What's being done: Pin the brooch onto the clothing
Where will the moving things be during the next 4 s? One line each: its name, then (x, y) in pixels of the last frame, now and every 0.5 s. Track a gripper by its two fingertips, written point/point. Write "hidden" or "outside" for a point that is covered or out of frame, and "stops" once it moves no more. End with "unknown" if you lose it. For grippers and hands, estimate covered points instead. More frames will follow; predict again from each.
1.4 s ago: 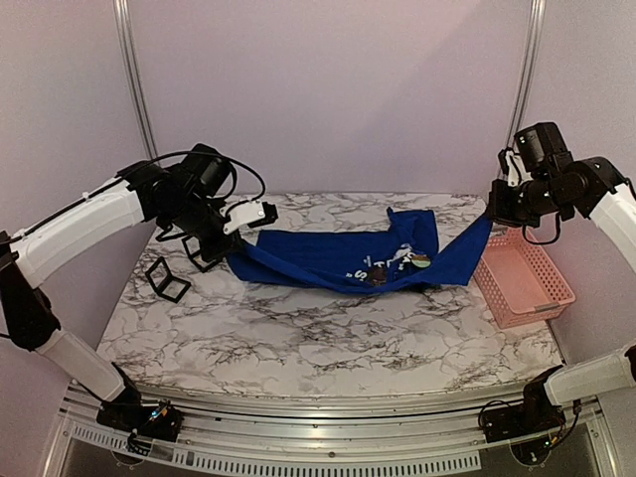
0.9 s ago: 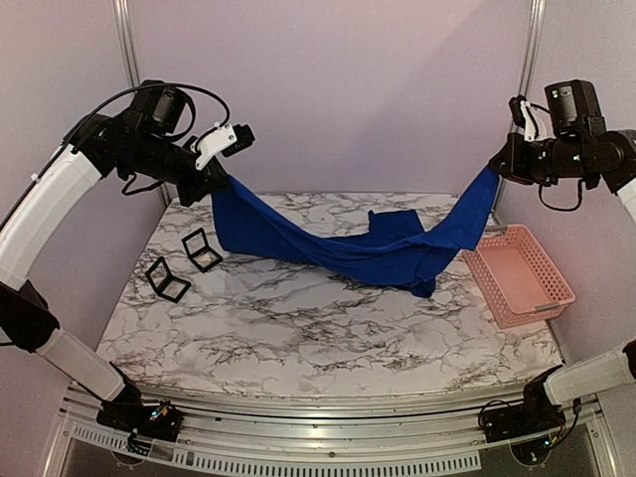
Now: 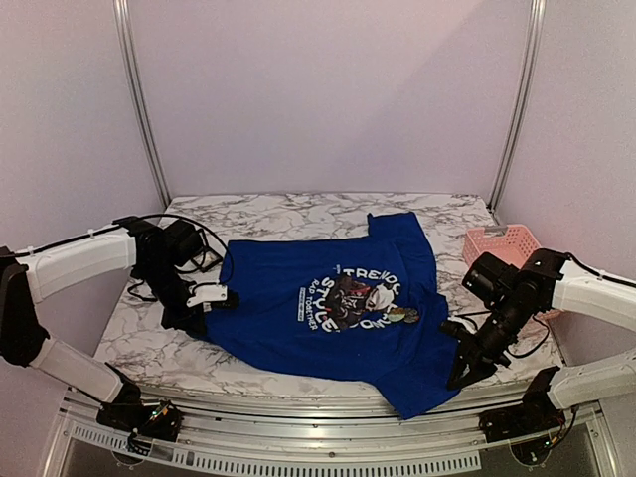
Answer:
blue printed T-shirt: (338, 309) (340, 321) (340, 323) (339, 318) (338, 314) (337, 313) (337, 313) (339, 309) (340, 306)
robot's left gripper: (204, 335)/(203, 336) (198, 342)/(195, 352) (243, 243)/(248, 253) (248, 244)/(253, 252) (237, 228)/(242, 235) (232, 227)/(237, 234) (229, 228)/(234, 234) (227, 228)/(232, 235) (224, 217)/(236, 230)
robot's right gripper: (449, 388)/(450, 388) (443, 424)/(458, 426) (421, 258)/(425, 259) (422, 241)/(423, 241) (420, 219)/(423, 219) (427, 208)/(432, 207) (429, 253)/(429, 253) (436, 236)/(436, 236) (429, 226)/(443, 226)

